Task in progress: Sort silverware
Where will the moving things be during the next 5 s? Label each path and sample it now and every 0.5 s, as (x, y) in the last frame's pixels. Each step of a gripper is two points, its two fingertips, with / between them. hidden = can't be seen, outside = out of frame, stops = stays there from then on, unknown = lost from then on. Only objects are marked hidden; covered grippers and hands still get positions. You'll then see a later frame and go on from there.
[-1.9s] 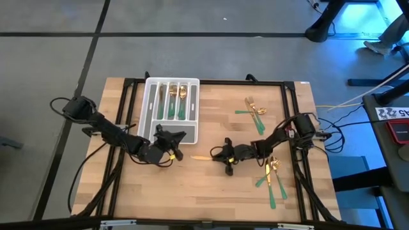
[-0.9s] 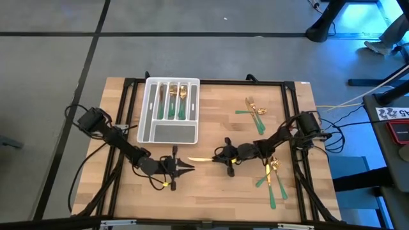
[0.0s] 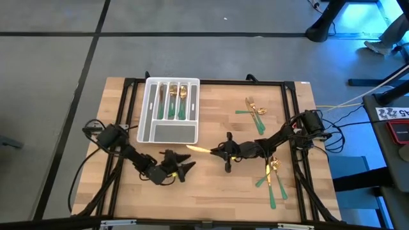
gold knife with green handle: (210, 151) (205, 156) (201, 161) (216, 170) (216, 170) (215, 170) (221, 157) stops
robot's left gripper: (192, 156)/(196, 162) (200, 149)/(205, 157) (202, 150)/(204, 154) (204, 155)/(204, 155) (204, 155)/(204, 155) (203, 154)/(206, 160) (196, 158)/(201, 167) (196, 158)/(200, 166) (198, 159)/(202, 168) (204, 161)/(207, 171) (207, 154)/(209, 164)
robot's right gripper: (210, 152)/(210, 151) (204, 154)/(204, 153) (204, 153)/(204, 153) (206, 158)/(206, 155) (218, 172)/(217, 164) (219, 167)/(219, 166) (224, 157)/(224, 157) (220, 159)/(220, 155) (222, 159)/(222, 157) (224, 160)/(224, 159) (221, 163)/(221, 162)

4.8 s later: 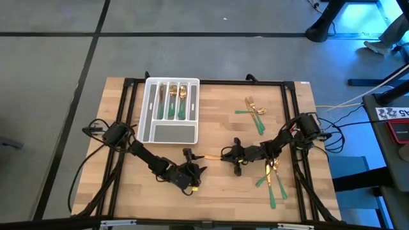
gold knife with green handle: (223, 158) (220, 163) (221, 163) (223, 163) (226, 163) (227, 163) (228, 162) (228, 161) (228, 163) stops
robot's right gripper: (223, 160)/(223, 159) (218, 164)/(218, 164) (218, 166)/(218, 162) (222, 167)/(223, 163) (226, 163)/(226, 163) (225, 162)/(225, 161) (226, 164)/(226, 158) (229, 163)/(229, 162) (228, 166)/(228, 165) (227, 167)/(227, 167) (225, 165)/(225, 164)

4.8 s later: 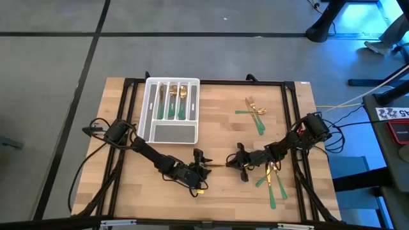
robot's right gripper: (226, 165)/(226, 165) (225, 168)/(224, 165) (225, 168)/(225, 164) (228, 167)/(228, 166) (226, 165)/(226, 164) (230, 168)/(230, 161) (231, 164)/(231, 162) (228, 164)/(229, 163) (227, 164)/(227, 161) (235, 167)/(236, 161) (236, 165)/(236, 164)

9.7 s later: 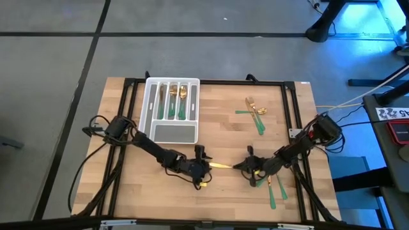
robot's left gripper: (210, 159)/(209, 168) (209, 166)/(208, 171) (208, 170)/(208, 170) (207, 174)/(207, 174) (209, 174)/(209, 174) (210, 173)/(210, 173) (210, 165)/(209, 172) (208, 165)/(208, 170) (207, 169)/(207, 169) (209, 168)/(209, 168) (217, 168)/(217, 168)
robot's right gripper: (233, 167)/(233, 167) (237, 174)/(237, 174) (235, 172)/(235, 166) (236, 170)/(236, 161) (240, 171)/(239, 163) (239, 170)/(239, 168) (240, 168)/(240, 168) (239, 169)/(239, 169) (232, 172)/(231, 166) (227, 173)/(227, 167) (230, 166)/(230, 165)

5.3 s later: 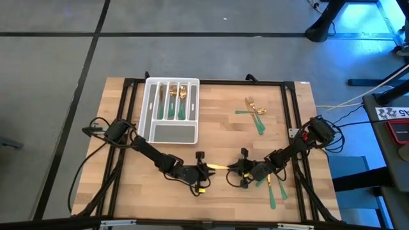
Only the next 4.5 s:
robot's left gripper: (216, 170)/(216, 173) (219, 173)/(219, 177) (221, 162)/(220, 174) (220, 160)/(221, 171) (218, 159)/(220, 170) (214, 162)/(213, 173) stops

